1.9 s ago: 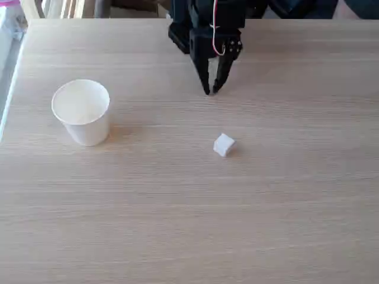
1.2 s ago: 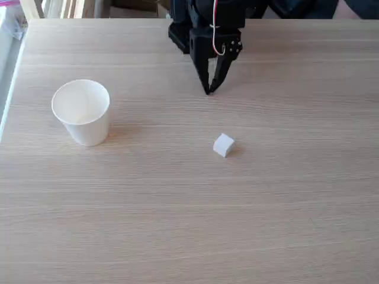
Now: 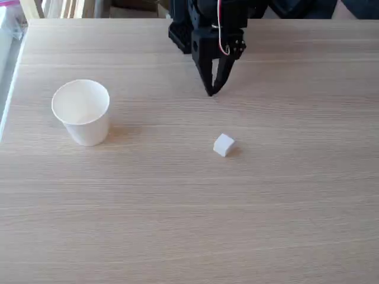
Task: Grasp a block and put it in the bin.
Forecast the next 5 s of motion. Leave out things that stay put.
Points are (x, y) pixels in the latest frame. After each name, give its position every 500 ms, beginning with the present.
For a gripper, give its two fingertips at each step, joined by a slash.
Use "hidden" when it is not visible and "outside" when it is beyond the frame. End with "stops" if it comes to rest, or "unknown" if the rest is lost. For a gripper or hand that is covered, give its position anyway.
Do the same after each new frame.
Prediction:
gripper: (213, 95)/(213, 95) (221, 97)/(225, 96) (219, 103)/(240, 98) (218, 114)/(241, 109) (207, 124)/(232, 121) (205, 132)/(232, 129) (206, 136)/(233, 133) (208, 138)/(235, 135) (216, 139)/(242, 135) (211, 148)/(238, 144) (209, 149)/(236, 145)

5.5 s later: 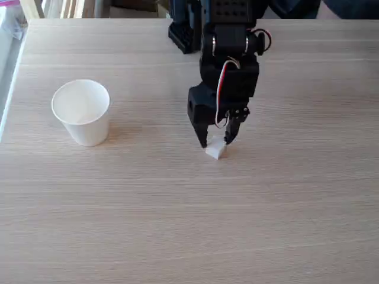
small white cube: (216, 147) (211, 150) (174, 139) (142, 125) (113, 113) (85, 100) hidden hidden hidden hidden hidden
gripper: (206, 148)/(222, 145) (204, 150)/(219, 148) (167, 140)/(184, 140) (102, 96)/(120, 100) (76, 96)/(93, 102) (70, 94)/(89, 100) (69, 94)/(95, 102) (86, 86)/(87, 86) (185, 98)/(185, 98) (217, 108)/(217, 108) (215, 93)/(218, 93)

